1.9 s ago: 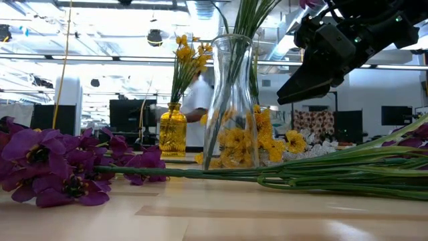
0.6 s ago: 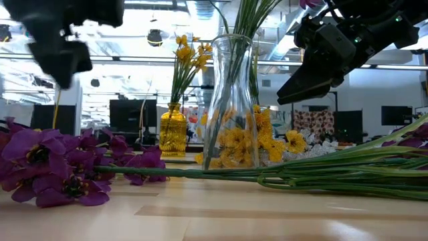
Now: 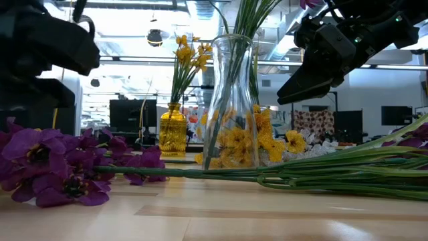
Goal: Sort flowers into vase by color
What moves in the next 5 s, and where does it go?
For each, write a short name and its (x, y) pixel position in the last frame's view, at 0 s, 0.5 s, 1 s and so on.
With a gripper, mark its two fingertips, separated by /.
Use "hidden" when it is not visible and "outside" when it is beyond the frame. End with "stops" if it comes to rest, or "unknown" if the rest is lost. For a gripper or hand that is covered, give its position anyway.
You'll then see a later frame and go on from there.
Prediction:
purple flower bunch: (60, 163) (60, 163) (60, 163) (67, 157) (81, 106) (81, 40) (36, 20) (27, 9) (76, 13) hidden hidden
purple flower bunch with long green leaves: (328, 170) (328, 170) (328, 170) (329, 171) (338, 172) stops
robot's left gripper: (1, 158)/outside outside outside outside outside (2, 39)/outside outside outside outside outside outside

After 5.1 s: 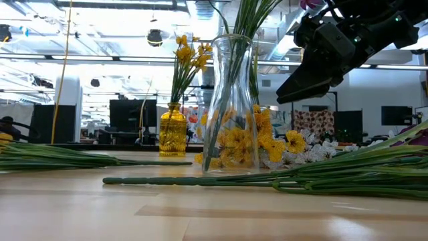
purple flower bunch: hidden hidden (215, 23) (215, 30) (218, 39) (219, 44) stops
robot's left gripper: outside outside outside outside outside outside outside (67, 34)/outside outside/(12, 43) outside outside

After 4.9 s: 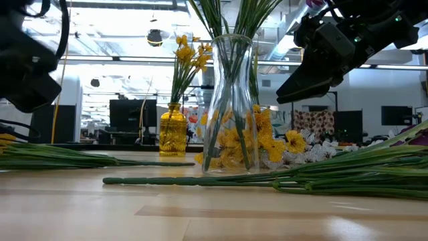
yellow flower bunch: (62, 157) (69, 156) (74, 154) (80, 152) (82, 151) (82, 151) (83, 151) (91, 152) (98, 142) (116, 97) (128, 45)
robot's left gripper: outside outside (37, 161)/(55, 162) (45, 144)/(58, 148) (64, 130)/(83, 130) (86, 132)/(115, 125) (81, 158)/(112, 153) (90, 160)/(106, 158) (95, 157)/(96, 157) (121, 94)/(122, 93) (130, 48)/(131, 48)

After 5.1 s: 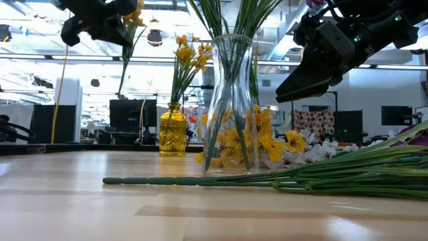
yellow flower bunch: (130, 35) (152, 30) (158, 30) (161, 34) (164, 38) (166, 44) (169, 51) (167, 65) (166, 74) stops
yellow glass vase: (173, 132) (173, 132) (173, 132) (173, 132) (173, 132) (171, 132) (170, 131) (165, 131) stops
robot's left gripper: (131, 44)/(131, 44) (154, 36)/(154, 36) (164, 42)/(165, 41) (156, 38)/(156, 37) (166, 38)/(166, 37) (169, 42)/(170, 41) (172, 53)/(172, 53) (170, 75)/(170, 75) (166, 87)/(166, 87) (165, 89)/(166, 88) (160, 79)/(163, 75)

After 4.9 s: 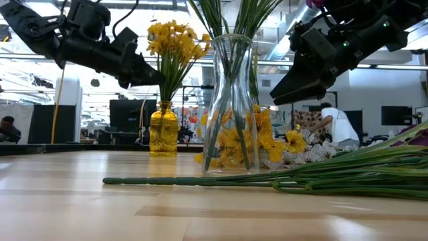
white flower bunch: (364, 149) (364, 149) (364, 149) (364, 149) (364, 149) (364, 149) (364, 149) (363, 149) (358, 151) (356, 139) (358, 104)
purple flower bunch with long green leaves: (338, 173) (338, 173) (338, 173) (338, 173) (338, 173) (338, 173) (338, 173) (338, 173) (338, 173) (339, 168) (349, 174)
large-bloomed yellow flower bunch: (250, 141) (250, 141) (250, 141) (250, 141) (250, 141) (250, 141) (250, 141) (248, 141) (240, 141) stops
white flower bunch: (309, 150) (309, 150) (309, 150) (309, 150) (309, 150) (309, 150) (309, 150) (308, 150) (302, 150) (301, 149) (300, 143)
robot's left gripper: (162, 82)/(165, 79) (143, 73)/(145, 69) (128, 69)/(129, 64) (126, 74)/(127, 69) (125, 75)/(127, 69) (122, 82)/(123, 77) (121, 84)/(121, 79) (120, 86)/(120, 81) stops
robot's right gripper: (272, 95)/(275, 103) (270, 90)/(274, 98) (290, 89)/(294, 96) (324, 90)/(346, 105) (348, 101)/(383, 111) (347, 142)/(386, 149) (349, 163)/(389, 169) (365, 170)/(384, 172) (370, 169)/(375, 170) (376, 129)/(381, 129) (379, 93)/(383, 94)

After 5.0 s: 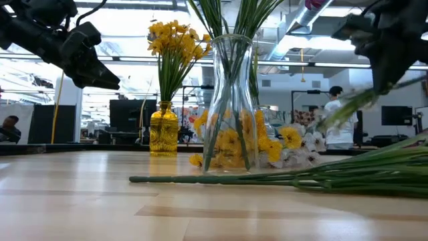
white flower bunch: (358, 104) (366, 84) (359, 60) (344, 32) (336, 12) (316, 13) (293, 20) (276, 29) (267, 43) (264, 53) (262, 61)
large-bloomed yellow flower bunch: (241, 140) (214, 140) (198, 140) (202, 140) (210, 141) stops
white flower bunch: (300, 143) (284, 137) (272, 134) (272, 142) (278, 148) stops
robot's left gripper: (118, 87)/(119, 82) (118, 87)/(119, 80) (118, 88)/(119, 80) (118, 88)/(119, 80) (118, 88)/(119, 80) (118, 88)/(119, 80) (118, 88)/(119, 80) (119, 87)/(120, 79) (122, 82)/(123, 73) stops
robot's right gripper: (379, 93)/(383, 94) (423, 52)/(426, 54) (416, 20)/(419, 23) (362, 15)/(364, 18) (337, 21)/(338, 24) (302, 24)/(303, 25) (278, 25)/(279, 26) (272, 42)/(273, 43) (263, 55)/(264, 55) (259, 70)/(260, 70) (259, 78)/(260, 78)

